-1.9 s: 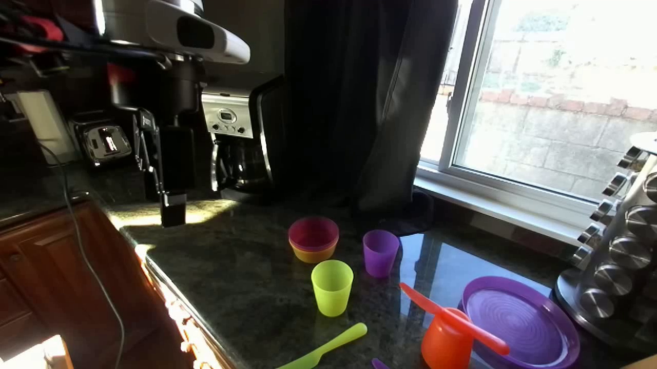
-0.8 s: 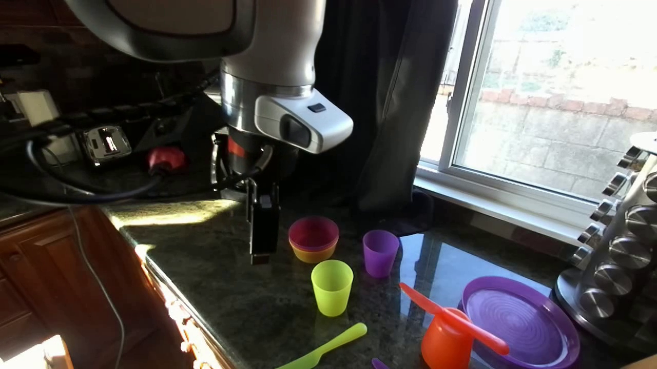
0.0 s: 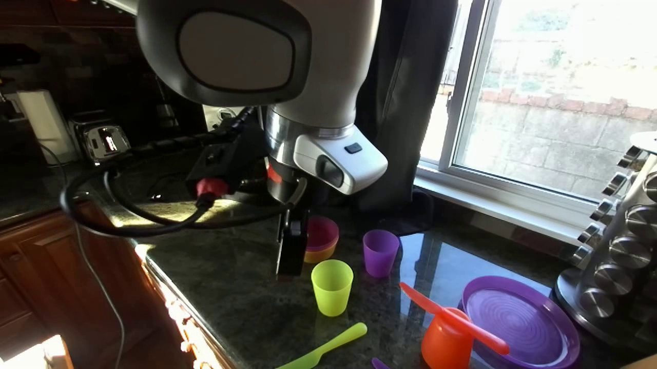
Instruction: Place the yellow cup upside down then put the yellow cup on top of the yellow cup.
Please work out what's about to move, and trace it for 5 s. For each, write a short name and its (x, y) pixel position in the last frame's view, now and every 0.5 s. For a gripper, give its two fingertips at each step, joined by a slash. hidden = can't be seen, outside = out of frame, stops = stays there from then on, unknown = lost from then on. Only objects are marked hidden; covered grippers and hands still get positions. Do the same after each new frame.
gripper: (287, 280)/(289, 233) (334, 283)/(339, 238) (347, 296)/(354, 252) (352, 303)/(361, 261) (349, 315)/(358, 274) (340, 320)/(349, 279) (336, 321)/(345, 281) (337, 320)/(347, 282) (338, 316)/(350, 279) (333, 315)/(344, 279) (329, 317)/(341, 282)

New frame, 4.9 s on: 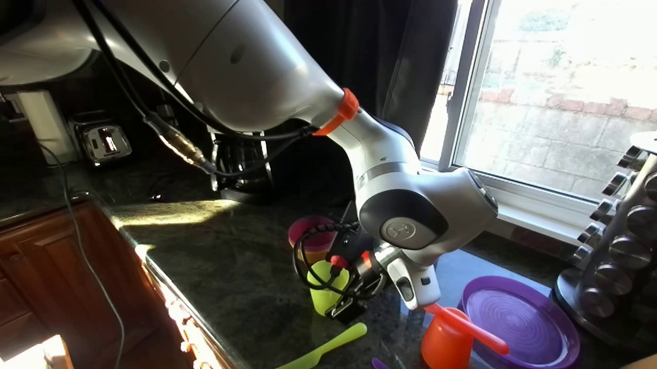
yellow-green plastic cup: (328, 288) (328, 285) (328, 278) (328, 265) (329, 262) (334, 270) (339, 278) (337, 282) (336, 286) (329, 284) (321, 278)
gripper: (329, 317)/(341, 282) (328, 313)/(336, 289) (329, 310)/(337, 287) (331, 292)/(340, 268) (341, 291)/(351, 266) (334, 297)/(346, 272) (350, 301)/(360, 275) (352, 308)/(361, 282) (351, 305)/(358, 280) (346, 304)/(353, 276) (340, 314)/(349, 279)

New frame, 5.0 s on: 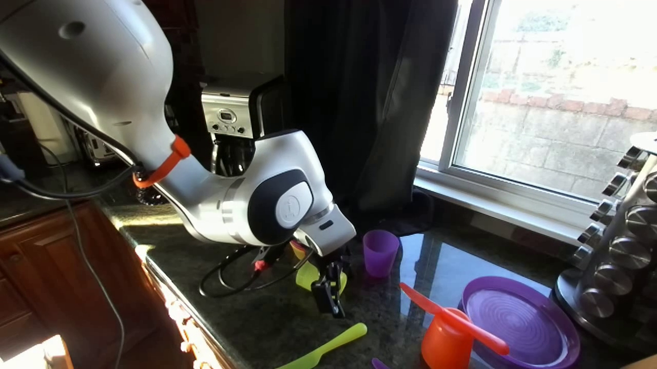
yellow-green plastic cup: (321, 278) (321, 277) (321, 276) (323, 276) (327, 276) (329, 276) (329, 273) (329, 270) (332, 275) (336, 283) (341, 282)
gripper: (340, 314)/(349, 279) (343, 321)/(351, 283) (326, 312)/(342, 275) (318, 308)/(342, 274) (310, 304)/(343, 277) (308, 298)/(344, 278) (315, 300)/(348, 283) (323, 297)/(347, 285) (337, 307)/(360, 291) (348, 312)/(365, 287) (356, 302)/(365, 273)

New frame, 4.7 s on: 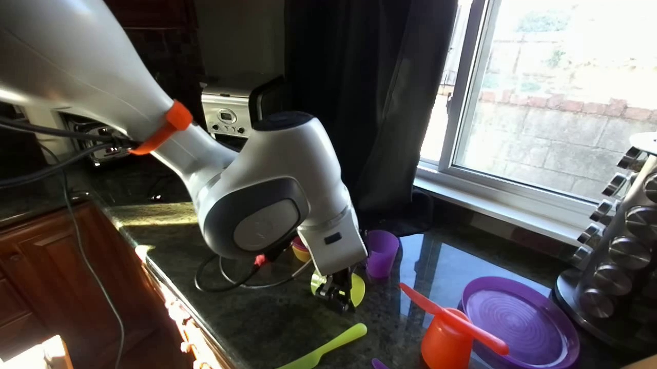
yellow-green plastic cup: (338, 287) (344, 277) (335, 277) (321, 281) (327, 288) (326, 297) (321, 295) (307, 289) stops
gripper: (351, 307)/(363, 280) (363, 294)/(369, 265) (349, 285)/(356, 259) (332, 287)/(343, 263) (335, 291)/(349, 266) (333, 301)/(349, 277) (330, 294)/(345, 272) (316, 285)/(339, 254) (327, 275)/(339, 243) (335, 297)/(342, 260) (342, 310)/(342, 270)

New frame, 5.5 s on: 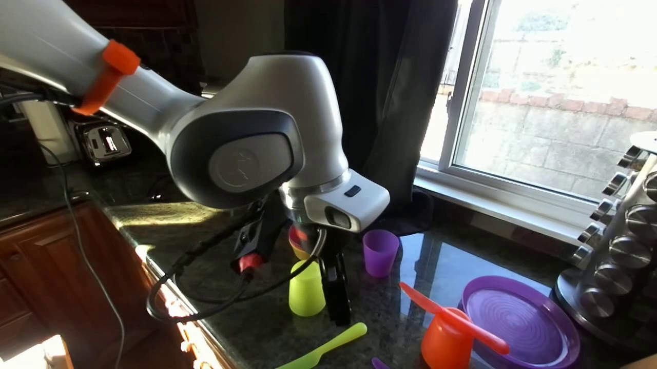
yellow-green plastic knife: (319, 352) (319, 352) (319, 352) (319, 352) (319, 352) (318, 349) (317, 345) (318, 344) (309, 341) (300, 331) (296, 312)
gripper: (344, 321)/(337, 277) (343, 338)/(332, 291) (347, 352)/(334, 306) (350, 357)/(333, 310) (345, 351)/(333, 320) (342, 343)/(337, 330) (347, 352)/(334, 318) (344, 344)/(340, 333) (336, 342)/(332, 332) (333, 331)/(329, 320) (324, 305)/(321, 295)

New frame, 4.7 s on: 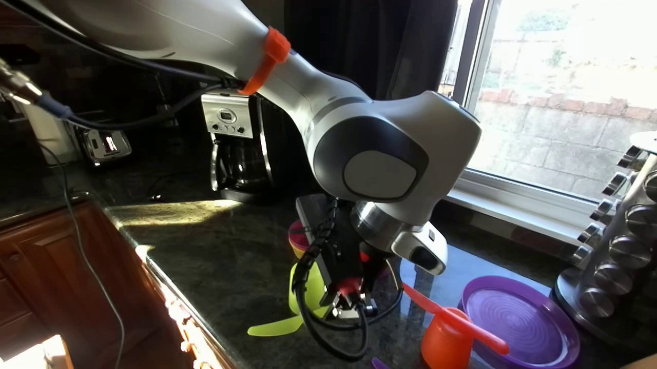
yellow-green plastic knife: (297, 322) (295, 302) (293, 283) (293, 268) (299, 268) stops
gripper: (330, 320)/(326, 309) (320, 293)/(317, 283) (313, 274)/(311, 266) (317, 269)/(316, 261) (323, 271)/(322, 263) (326, 269)/(325, 262) (331, 267)/(329, 259) (329, 268)/(328, 260) stops

